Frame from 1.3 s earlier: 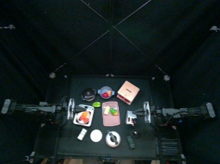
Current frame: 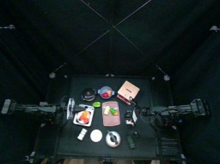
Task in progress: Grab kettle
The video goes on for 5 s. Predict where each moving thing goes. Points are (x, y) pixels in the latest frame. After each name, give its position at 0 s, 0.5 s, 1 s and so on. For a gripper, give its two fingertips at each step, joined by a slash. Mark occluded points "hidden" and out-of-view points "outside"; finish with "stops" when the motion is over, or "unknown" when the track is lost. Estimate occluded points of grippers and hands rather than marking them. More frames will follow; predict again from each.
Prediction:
right gripper: (124, 114)/(124, 118) (120, 118)/(121, 124) (117, 123)/(118, 130) (116, 126)/(115, 134) (116, 128)/(113, 136) (117, 131)/(111, 138) (116, 132)/(111, 139) (116, 133)/(111, 139) (115, 134)/(112, 139) stops

